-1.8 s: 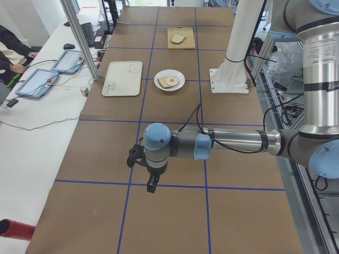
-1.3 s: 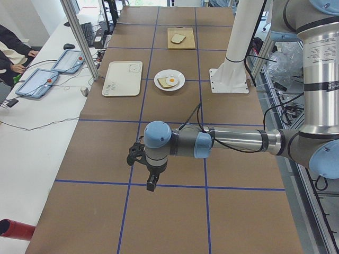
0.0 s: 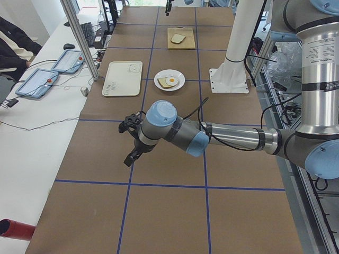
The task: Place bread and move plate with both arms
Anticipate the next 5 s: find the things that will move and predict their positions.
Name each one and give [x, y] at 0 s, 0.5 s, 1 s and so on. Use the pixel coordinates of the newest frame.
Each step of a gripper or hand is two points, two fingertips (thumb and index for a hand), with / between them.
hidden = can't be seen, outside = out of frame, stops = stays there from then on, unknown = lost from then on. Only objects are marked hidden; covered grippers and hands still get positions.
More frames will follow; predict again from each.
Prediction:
plain bread slice: [178, 39] [178, 39] [178, 39] [178, 39] [178, 39] [179, 39] [180, 39] [180, 38] [178, 37] [171, 37] [165, 37]
robot's right gripper: [167, 16]/[166, 13] [172, 25]/[173, 23] [174, 33]/[176, 30] [176, 35]/[177, 33] [176, 36]/[177, 34] [177, 37]/[178, 35] [179, 35]/[179, 35] [179, 35]/[179, 34] [177, 30]/[177, 30] [173, 26]/[173, 26] [163, 28]/[163, 28]

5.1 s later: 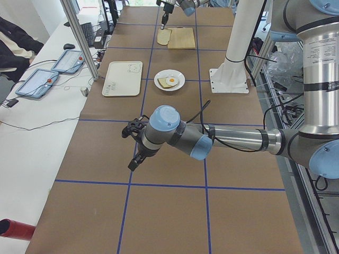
plain bread slice: [164, 37] [165, 51] [165, 65] [166, 69] [167, 74] [168, 78] stops
robot's left gripper: [133, 168]/[146, 153] [133, 168]/[146, 153] [133, 169]/[146, 154] [133, 169]/[146, 155] [132, 169]/[145, 154] [131, 169]/[144, 154] [129, 162]/[141, 147] [135, 134]/[143, 120] [151, 112]/[153, 97] [164, 101]/[164, 87] [172, 94]/[171, 82]
robot's right gripper: [162, 30]/[162, 30] [160, 44]/[160, 44] [166, 58]/[166, 58] [168, 67]/[169, 67] [171, 72]/[172, 72] [170, 71]/[173, 70] [159, 58]/[165, 54] [149, 38]/[152, 32] [151, 18]/[150, 12] [162, 8]/[160, 4] [166, 6]/[164, 2]

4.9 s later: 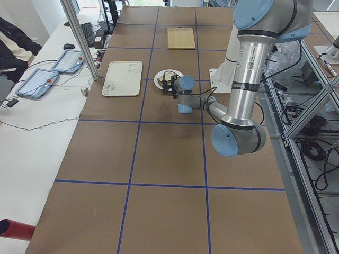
plain bread slice: [168, 78] [168, 78] [168, 78] [169, 76] [170, 75] [167, 72] [154, 66] [143, 65] [133, 69] [123, 72] [120, 74]
white round plate: [169, 80] [169, 80] [169, 79] [170, 78] [171, 77] [168, 74] [155, 68] [144, 68] [133, 72] [123, 76] [120, 77]
bread slice with fried egg: [168, 82] [168, 82] [168, 81] [169, 80] [170, 78] [167, 76] [154, 70] [143, 69] [133, 73] [123, 77] [120, 78]
robot's left gripper: [172, 95]/[171, 82] [170, 91]/[169, 85] [171, 92]/[170, 86] [172, 91]/[172, 85] [175, 87]/[174, 85] [175, 82]/[175, 81] [167, 74]/[166, 73] [143, 73]/[143, 72] [129, 77]/[129, 76] [131, 79]/[130, 77] [142, 85]/[139, 74]

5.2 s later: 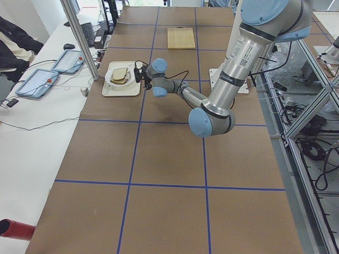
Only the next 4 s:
hand on the left: outside outside outside outside outside [6, 40]/[9, 43] [8, 43]/[11, 46] [9, 46]/[13, 49] [13, 39]/[18, 41]
hand on the right: outside outside outside outside outside [5, 1]/[3, 3] [14, 21]/[14, 23] [27, 52]/[30, 55] outside
robot's left gripper: [144, 87]/[142, 75] [137, 114]/[142, 103] [123, 146]/[134, 135] [130, 176]/[140, 160] [145, 186]/[151, 167] [149, 188]/[155, 168] stops

